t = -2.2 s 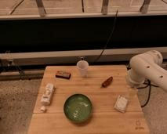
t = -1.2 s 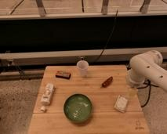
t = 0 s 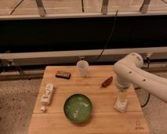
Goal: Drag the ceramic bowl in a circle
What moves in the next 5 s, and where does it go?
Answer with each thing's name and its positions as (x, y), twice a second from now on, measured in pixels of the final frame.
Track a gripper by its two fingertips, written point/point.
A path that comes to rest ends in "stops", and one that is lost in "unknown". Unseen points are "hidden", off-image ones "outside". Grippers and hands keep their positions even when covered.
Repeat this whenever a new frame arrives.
green ceramic bowl: (78, 108) (78, 108) (78, 108) (78, 108) (78, 108) (78, 108) (78, 108) (78, 108) (79, 108) (79, 107) (79, 104)
robot's right gripper: (122, 99)/(114, 80) (116, 100)/(105, 82) (111, 101)/(99, 85) (108, 103)/(94, 88) (104, 104)/(89, 91) (101, 107)/(86, 96) (98, 107)/(83, 97) (98, 107)/(83, 97) (98, 106)/(83, 97) (97, 106)/(83, 97) (94, 104)/(85, 98)

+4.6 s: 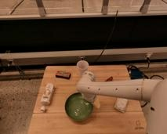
green ceramic bowl: (79, 107) (79, 104) (82, 97) (85, 92) (84, 91) (85, 91) (82, 92) (81, 95) (80, 97) (80, 99) (80, 100)
robot's right gripper: (97, 106)/(83, 97) (94, 104)/(85, 98) (92, 99)/(91, 98) (94, 96)/(93, 95) (96, 95)/(95, 95) (95, 92)/(94, 92) (92, 95)/(91, 95) (93, 97)/(92, 97) (90, 98)/(89, 98) (93, 101)/(91, 101) (93, 101)/(91, 100)

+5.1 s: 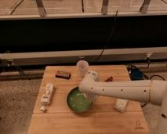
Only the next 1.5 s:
green ceramic bowl: (80, 100) (79, 102) (77, 103) (77, 104)
robot's right gripper: (92, 101)/(91, 101) (91, 103)/(90, 103) (90, 103)/(89, 103) (89, 105)/(88, 105)

